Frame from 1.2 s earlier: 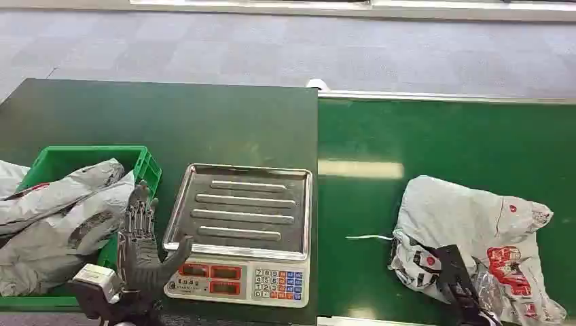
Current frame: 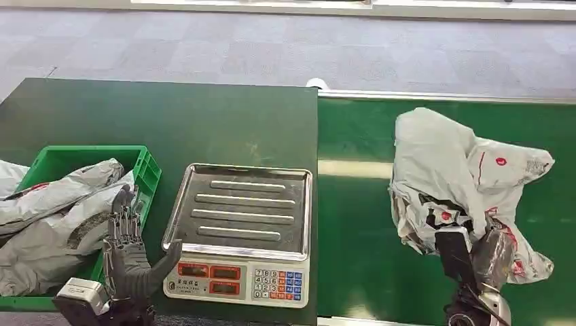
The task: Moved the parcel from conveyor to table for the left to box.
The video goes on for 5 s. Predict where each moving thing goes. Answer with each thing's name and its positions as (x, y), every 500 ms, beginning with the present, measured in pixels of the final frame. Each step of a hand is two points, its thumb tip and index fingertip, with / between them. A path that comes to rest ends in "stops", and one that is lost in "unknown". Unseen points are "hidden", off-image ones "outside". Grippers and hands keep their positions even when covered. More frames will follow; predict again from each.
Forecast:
grey printed plastic parcel: (464, 194) (402, 134) (319, 132) (272, 148) (261, 161) (250, 175) (229, 187) (212, 194) (219, 194) stops
left robot hand: (178, 241)/(127, 186) (193, 231)/(145, 172) (209, 216)/(163, 154) (213, 205)/(166, 144) (205, 197)/(151, 138) (200, 186)/(136, 126) (207, 174)/(142, 112) (214, 164)/(151, 100) (204, 182)/(141, 122) (198, 205)/(137, 147) (196, 236)/(144, 175)
right robot hand: (455, 216)/(486, 213) (410, 179)/(436, 158) (349, 171)/(368, 141) (307, 174)/(321, 147) (285, 178)/(299, 158) (261, 189)/(276, 171) (236, 201)/(246, 182) (218, 207)/(225, 189) (256, 198)/(272, 151) (335, 216)/(379, 169) (473, 277)/(575, 273)

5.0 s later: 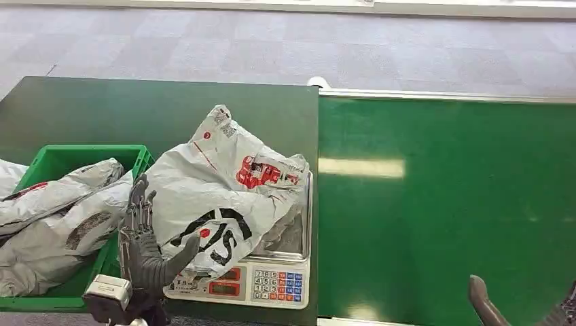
grey printed plastic parcel: (223, 195) (223, 195) (223, 195) (231, 195) (238, 196) (217, 187) (177, 172) (137, 157) (51, 149) (21, 180) (30, 187)
left robot hand: (196, 236)/(144, 175) (206, 237)/(160, 168) (199, 205)/(163, 145) (223, 202)/(200, 154) (248, 198)/(237, 163) (226, 187)/(217, 159) (174, 171)/(160, 146) (122, 155)/(102, 134) (33, 152)/(20, 137) outside outside
right robot hand: (473, 277)/(575, 273) (451, 292)/(551, 247) (417, 267)/(505, 217) (409, 258)/(491, 205) (401, 249)/(478, 194) (398, 248)/(472, 193) (397, 252)/(471, 198) (397, 256)/(470, 204) stops

